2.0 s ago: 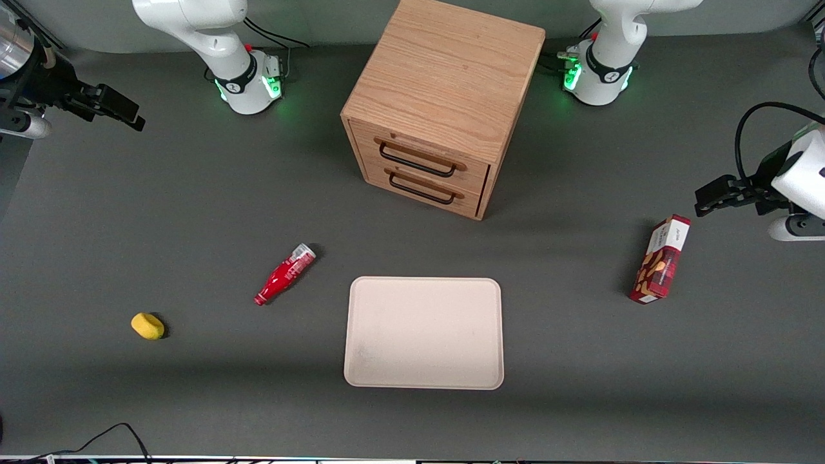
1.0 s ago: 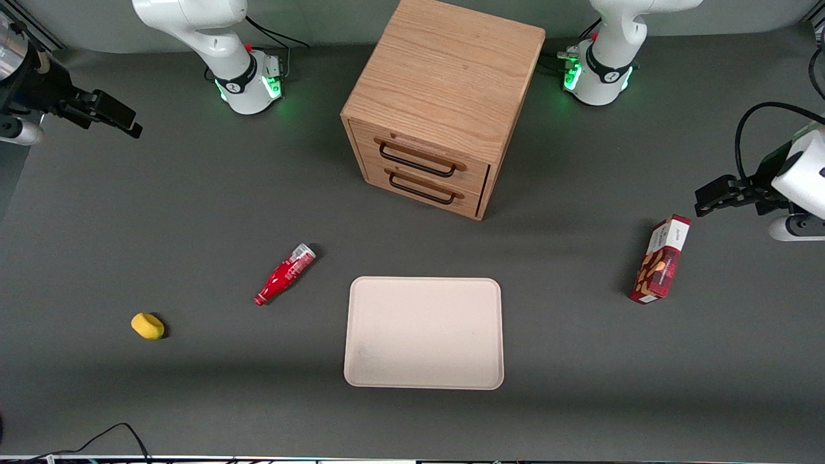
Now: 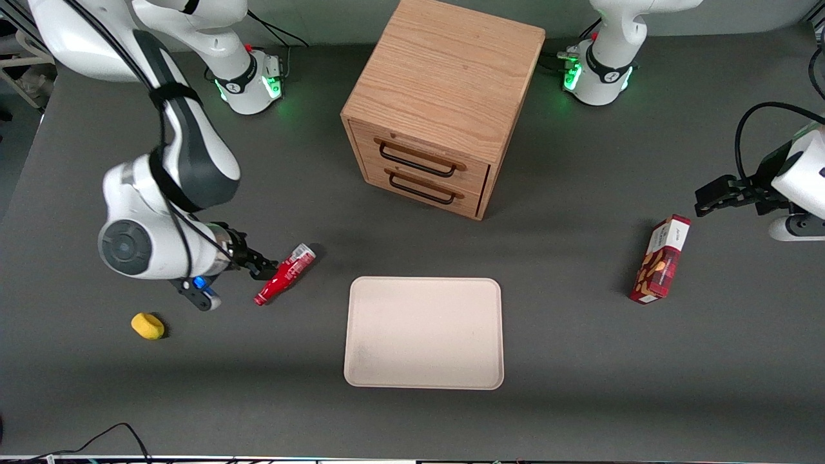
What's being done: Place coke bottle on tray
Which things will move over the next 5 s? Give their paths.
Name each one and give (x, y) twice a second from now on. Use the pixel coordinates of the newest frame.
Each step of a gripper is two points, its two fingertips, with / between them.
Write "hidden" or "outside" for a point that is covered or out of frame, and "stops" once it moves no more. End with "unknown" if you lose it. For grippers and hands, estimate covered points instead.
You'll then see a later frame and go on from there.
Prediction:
red coke bottle: (286, 273) (286, 273) (286, 273) (286, 273) (287, 274) (274, 270) (262, 253) (285, 249) (318, 278) (351, 307) (363, 319)
gripper: (245, 239)/(274, 265) (268, 253)/(293, 276) (274, 261)/(297, 284) (278, 263)/(301, 284) (284, 267)/(297, 280) (274, 267)/(288, 280) (246, 240)/(266, 252) (288, 231)/(311, 239) (331, 288)/(353, 293) (352, 311)/(373, 312) (351, 316)/(371, 313)

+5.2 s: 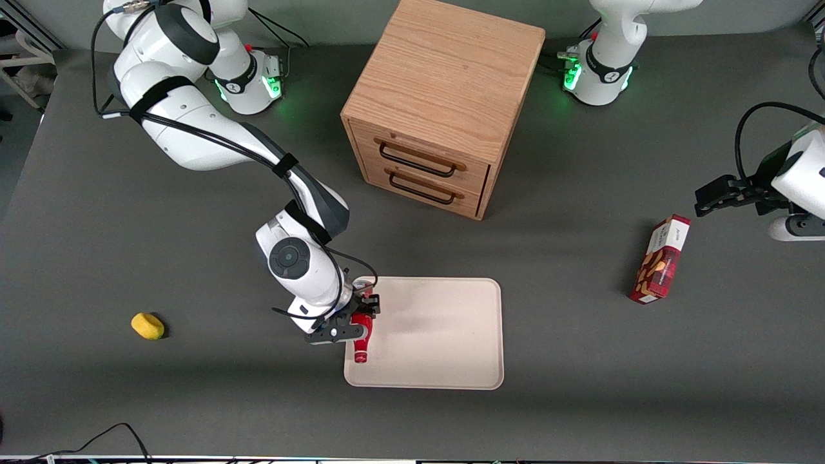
red coke bottle: (363, 321) (366, 322) (375, 325) (390, 325) (408, 323) (424, 322) (440, 321) (454, 319) (465, 318) (471, 318) (477, 317)
gripper: (353, 318)/(373, 315) (357, 320)/(377, 317) (359, 322)/(381, 319) (352, 321)/(386, 317) (352, 323)/(385, 318) (310, 324)/(349, 321) (221, 256)/(269, 260) (131, 167)/(181, 180) (125, 153)/(168, 165) (131, 147)/(174, 159) (115, 147)/(157, 160)

